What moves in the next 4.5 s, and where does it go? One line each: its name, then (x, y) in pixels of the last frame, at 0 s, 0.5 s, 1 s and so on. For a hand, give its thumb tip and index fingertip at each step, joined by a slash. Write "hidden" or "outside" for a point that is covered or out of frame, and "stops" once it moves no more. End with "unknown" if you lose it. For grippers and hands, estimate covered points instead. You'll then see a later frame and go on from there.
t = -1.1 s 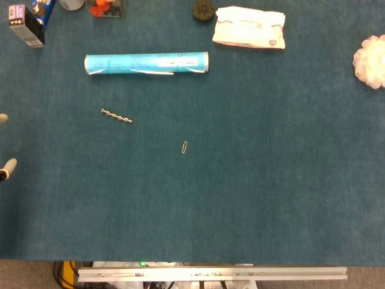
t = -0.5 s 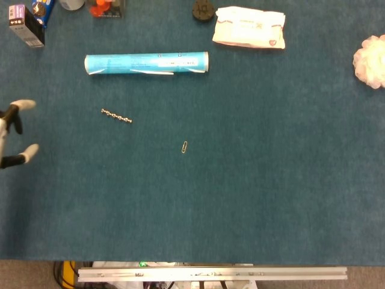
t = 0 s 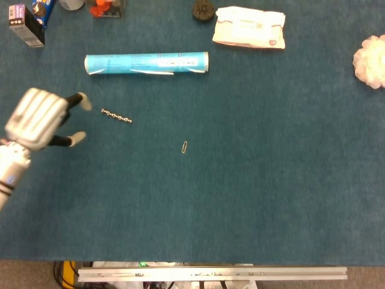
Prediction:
metal bead chain: (117, 116) (117, 116) (117, 116) (117, 116) (117, 116) (117, 116) (116, 116) (122, 120) (136, 128) (164, 141)
robot hand: (84, 134)/(90, 108) (115, 127)/(120, 110) (131, 122)/(134, 111) (131, 122)/(133, 113) (129, 123)/(131, 115) (127, 123)/(129, 115) (127, 123)/(127, 116) (134, 124)/(133, 118) (150, 129)/(148, 122) (178, 143)/(178, 137)

